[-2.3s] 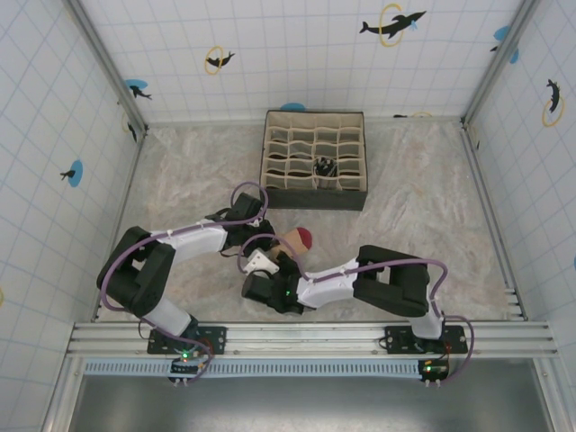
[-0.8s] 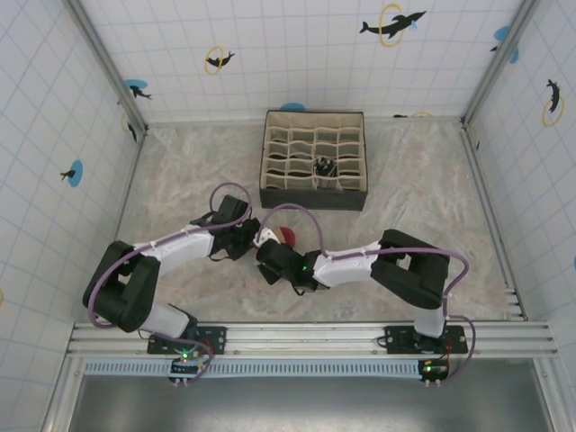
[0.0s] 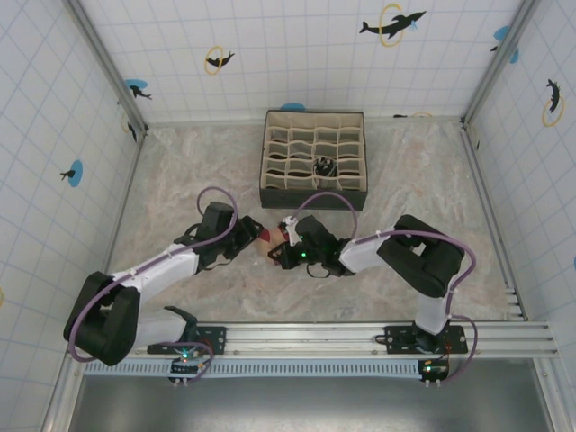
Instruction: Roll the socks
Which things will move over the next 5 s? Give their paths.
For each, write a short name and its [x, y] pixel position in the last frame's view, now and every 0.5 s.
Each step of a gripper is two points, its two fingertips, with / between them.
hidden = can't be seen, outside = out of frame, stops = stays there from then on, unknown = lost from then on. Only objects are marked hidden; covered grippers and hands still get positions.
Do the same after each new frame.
robot's left gripper: [245, 241]/[261, 226] [259, 247]/[271, 235] [268, 246]/[273, 241] [267, 241]/[269, 239] [264, 242]/[267, 240] [265, 242]/[268, 240] [259, 245]/[273, 234] [252, 242]/[269, 229] [245, 243]/[263, 229] [234, 242]/[250, 226] [235, 238]/[251, 223]
robot's right gripper: [271, 255]/[273, 255] [278, 255]/[279, 255] [278, 254]/[279, 254] [281, 259]/[296, 256] [270, 267]/[287, 251] [261, 268]/[273, 253] [269, 255]/[270, 254] [257, 262]/[258, 262] [253, 265]/[254, 265] [265, 253]/[267, 253] [272, 253]/[273, 252]

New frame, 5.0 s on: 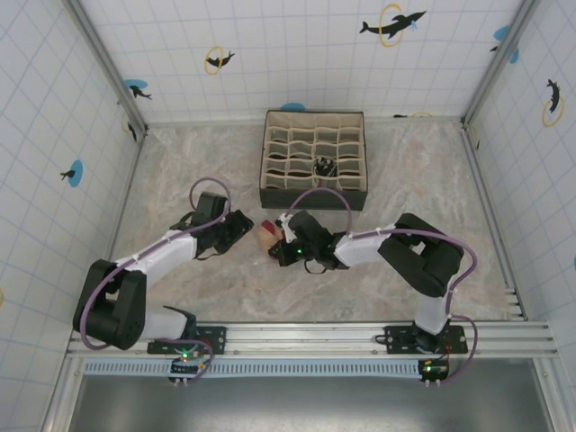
beige and red socks: [272, 239] [281, 243] [282, 244] [281, 242] [282, 243] [286, 242] [291, 241] [296, 240] [301, 240] [305, 240] [308, 240]
robot's left gripper: [235, 238]/[251, 223] [259, 249]/[275, 238] [273, 240]/[275, 238] [268, 239]/[271, 237] [270, 242]/[273, 240] [266, 247]/[278, 239] [266, 243]/[283, 232] [273, 242]/[287, 232] [284, 244]/[298, 236] [294, 241]/[303, 235] [303, 236]/[304, 235]
robot's right gripper: [272, 253]/[273, 252] [279, 256]/[279, 256] [281, 256]/[284, 256] [278, 266]/[295, 256] [271, 263]/[287, 248] [280, 252]/[283, 250] [296, 243]/[299, 242] [303, 242]/[305, 243] [305, 244]/[307, 246] [308, 246]/[310, 248] [308, 245]/[312, 249]

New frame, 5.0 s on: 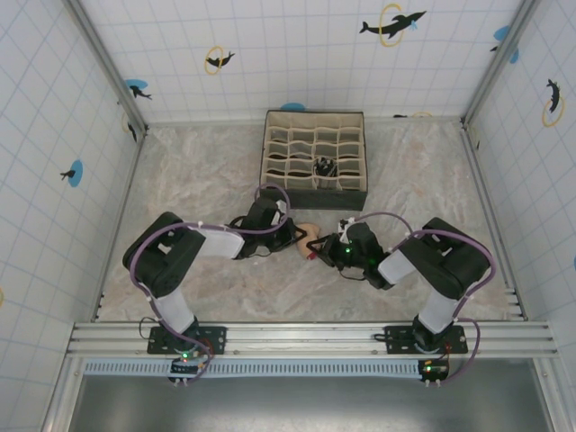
beige and red socks: [308, 240] [312, 242] [312, 242] [318, 243] [326, 237] [335, 227] [343, 217] [323, 203] [305, 183] [301, 183] [300, 184]
fabric divider box: [314, 160] [314, 160] [314, 160] [314, 160] [313, 161] [312, 161] [311, 162] [313, 175] [317, 185] stops
robot's left gripper: [303, 236]/[304, 235] [307, 238]/[310, 237] [308, 239]/[311, 238] [302, 239]/[313, 237] [283, 211]/[302, 208] [252, 180]/[266, 176] [260, 192]/[262, 191] [257, 212]/[263, 210] [258, 199]/[277, 192] [277, 176]/[297, 168] [290, 180]/[309, 174]
robot's right gripper: [308, 245]/[311, 249] [311, 244]/[327, 252] [308, 243]/[321, 249] [309, 247]/[314, 249] [330, 232]/[336, 232] [339, 224]/[346, 224] [339, 225]/[346, 224] [319, 209]/[325, 206] [306, 195]/[312, 192] [300, 193]/[306, 189] [298, 197]/[303, 193]

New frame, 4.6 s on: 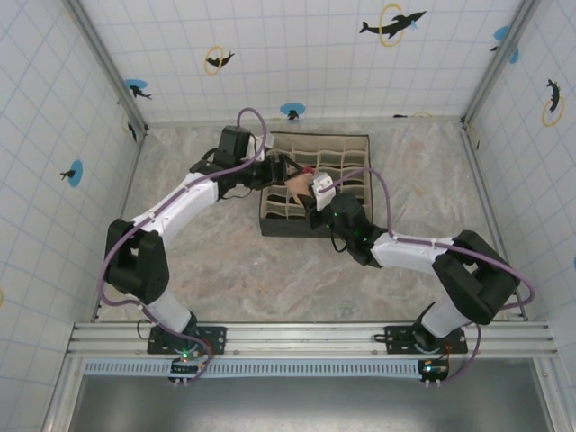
beige and red socks: [301, 184] [300, 184] [299, 184] [300, 181] [304, 180] [304, 188] [297, 191] [292, 201] [296, 201] [298, 206] [298, 207]
robot's left gripper: [281, 178]/[301, 170] [290, 181]/[309, 176] [296, 184]/[308, 180] [301, 179]/[307, 177] [307, 173]/[312, 173] [304, 185]/[310, 186] [297, 179]/[304, 180] [292, 196]/[298, 196] [297, 193]/[303, 194] [297, 203]/[307, 206] [292, 196]/[311, 204]
robot's right gripper: [300, 194]/[306, 190] [297, 196]/[303, 192] [295, 193]/[301, 189] [298, 190]/[304, 186] [300, 193]/[324, 182] [339, 208]/[366, 203] [343, 216]/[370, 212] stops

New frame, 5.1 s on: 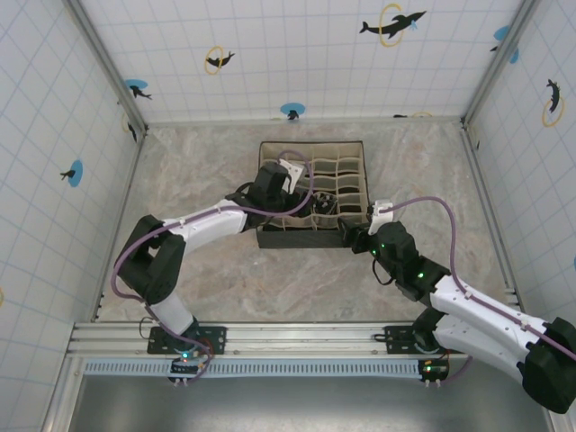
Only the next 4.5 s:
beige and red socks: [298, 207] [298, 207] [296, 201] [292, 185] stops
fabric divider box: [312, 195] [312, 195] [311, 189] [305, 173] stops
black and white rolled socks: [324, 203] [324, 203] [323, 195] [318, 179] stops
robot's left gripper: [293, 191]/[313, 200] [279, 174]/[308, 178] [230, 179]/[260, 177] [197, 186]/[227, 183] [170, 208]/[200, 202] [176, 217]/[206, 214] [174, 231]/[204, 226] stops
robot's right gripper: [340, 219]/[366, 215] [316, 245]/[341, 233] [306, 250]/[331, 241] [291, 216]/[316, 211] [353, 211]/[385, 209] [402, 226]/[435, 231] [400, 210]/[434, 213] [406, 213]/[438, 219] [399, 219]/[431, 223] [397, 220]/[428, 223]

